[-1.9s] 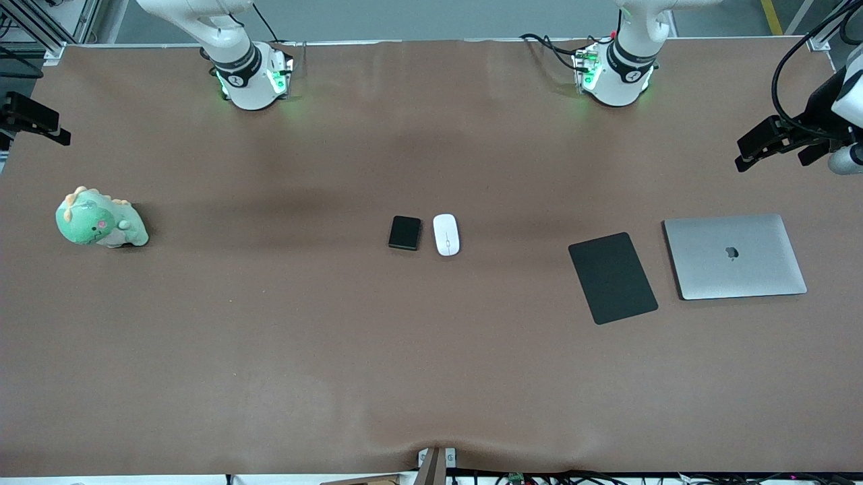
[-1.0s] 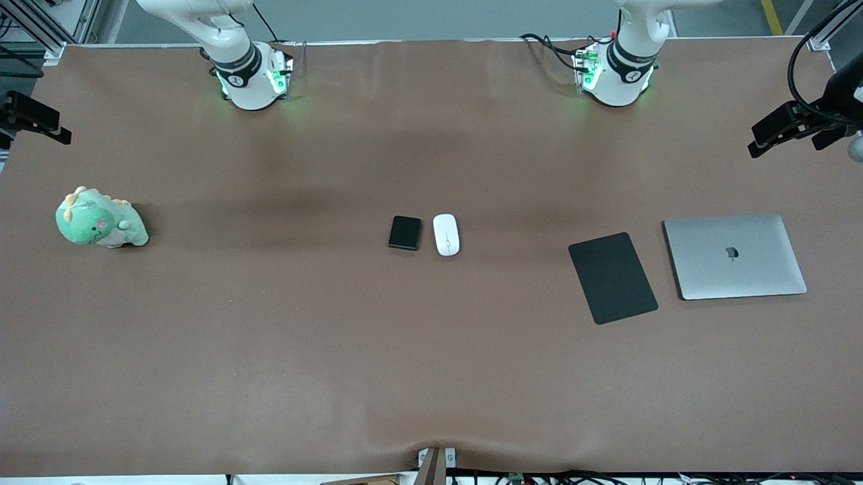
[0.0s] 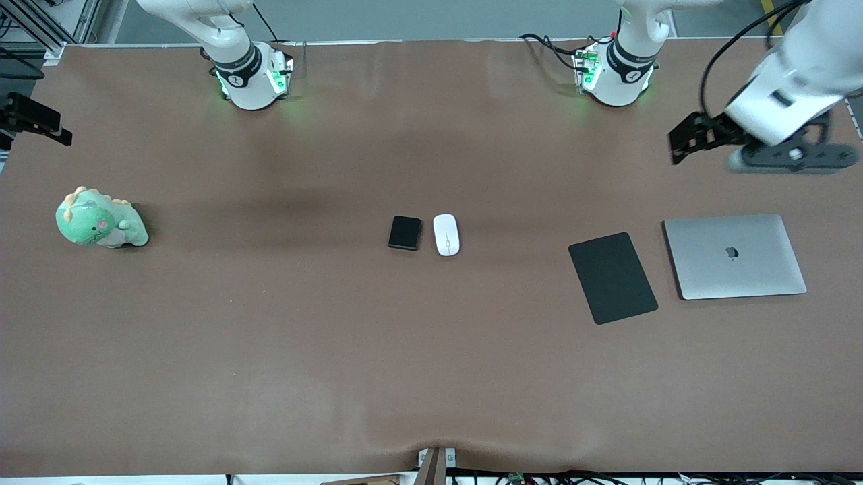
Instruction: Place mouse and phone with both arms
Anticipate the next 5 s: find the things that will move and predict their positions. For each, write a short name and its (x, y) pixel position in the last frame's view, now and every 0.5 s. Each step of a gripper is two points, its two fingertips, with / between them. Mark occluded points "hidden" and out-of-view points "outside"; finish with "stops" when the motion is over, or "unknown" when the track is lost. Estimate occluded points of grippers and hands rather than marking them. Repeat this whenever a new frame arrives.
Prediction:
white computer mouse: (446, 234) (446, 234) (446, 234) (446, 234) (446, 234) (446, 234) (446, 234) hidden hidden hidden (674, 298)
robot's left gripper: (674, 161)/(731, 162) (554, 200)/(602, 201) (470, 228)/(509, 225) (433, 232)/(468, 227) (435, 240)/(469, 233) (430, 241)/(463, 234) (434, 240)/(458, 235) (441, 254)/(463, 249) (500, 287)/(525, 280) (586, 305)/(611, 297) (662, 305)/(688, 300)
robot's right gripper: (13, 144)/(69, 140) (14, 146)/(71, 141) (17, 148)/(72, 144) (19, 150)/(74, 146) (29, 157)/(83, 152) (58, 169)/(108, 163) (84, 175)/(131, 168) (115, 184)/(160, 178) (166, 189)/(210, 186) (207, 197)/(251, 199) (253, 206)/(295, 211)

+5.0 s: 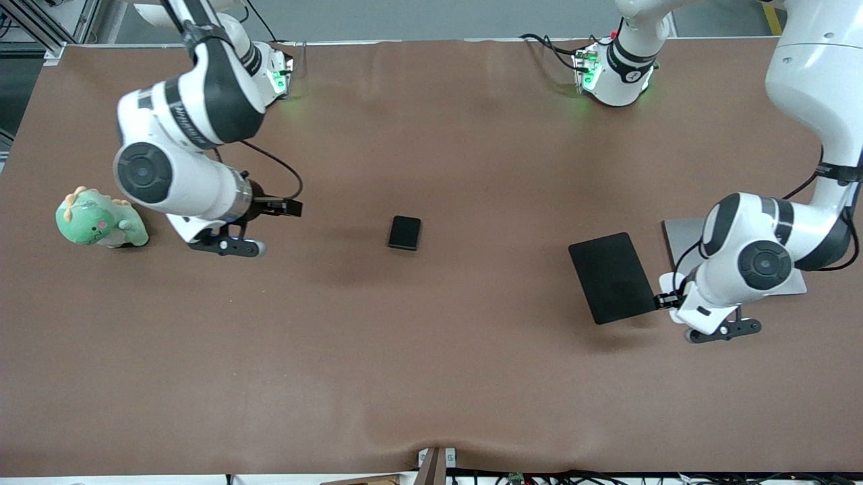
white computer mouse: (674, 298) (679, 294) (649, 288) (636, 284) (626, 281) (619, 281) (616, 282) stops
small black phone: (405, 233) (405, 233) (405, 233) (405, 233) (405, 233) (405, 233) (406, 234) (404, 235) (381, 238) (348, 240) (299, 241)
robot's left gripper: (664, 304)/(689, 299) (669, 301)/(693, 295) (638, 295)/(660, 290) (624, 290)/(646, 285) (614, 288)/(635, 284) (604, 287)/(625, 284) (596, 288)/(626, 284) (614, 302)/(651, 298) (682, 267)/(735, 257) (721, 227)/(777, 213) (737, 193)/(797, 178)
robot's right gripper: (255, 206)/(297, 211) (304, 214)/(343, 220) (331, 226)/(367, 230) (355, 231)/(390, 235) (375, 232)/(408, 236) (383, 229)/(416, 234) (390, 227)/(422, 233) (395, 230)/(422, 235) (381, 232)/(408, 239) (338, 231)/(366, 239) (284, 235)/(311, 240)

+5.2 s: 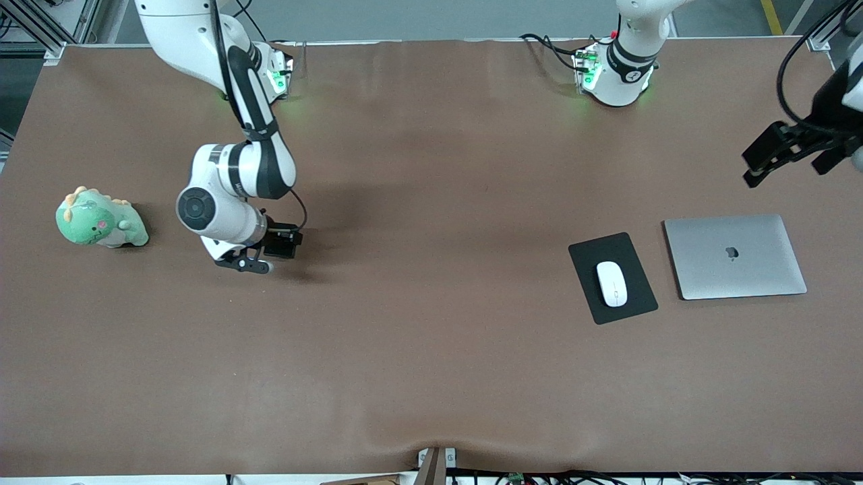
small black phone: (280, 241) (239, 242) (208, 238) (204, 233) stops
robot's left gripper: (750, 183)/(813, 171) (783, 157)/(848, 149) (778, 147)/(841, 141) (763, 150)/(824, 146) (761, 155)/(822, 151) (757, 163)/(817, 160) (756, 164)/(817, 161) (750, 162)/(810, 159) (745, 160)/(805, 157) stops
robot's right gripper: (269, 236)/(296, 240) (227, 239)/(255, 240) (195, 235)/(223, 236) (191, 229)/(218, 231) (190, 227)/(217, 229) (190, 227)/(222, 229) (190, 235)/(222, 236) (187, 237)/(219, 237) (175, 241)/(208, 240) (153, 235)/(187, 232) (134, 228)/(170, 225)

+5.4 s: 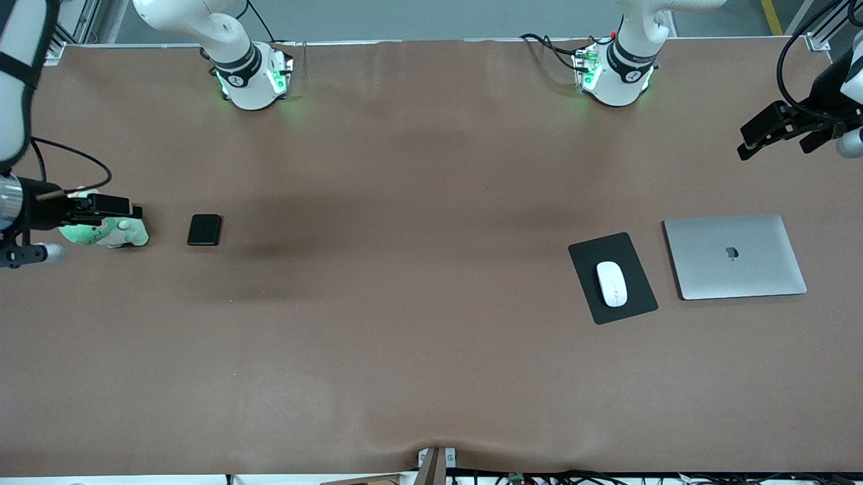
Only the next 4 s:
robot's right gripper: (103, 221)/(141, 214) (77, 224)/(123, 208) (55, 187)/(104, 177) (49, 148)/(99, 144) (26, 131)/(88, 131) (38, 137)/(98, 135) (35, 130)/(91, 126) (28, 133)/(84, 124) (27, 132)/(89, 125)

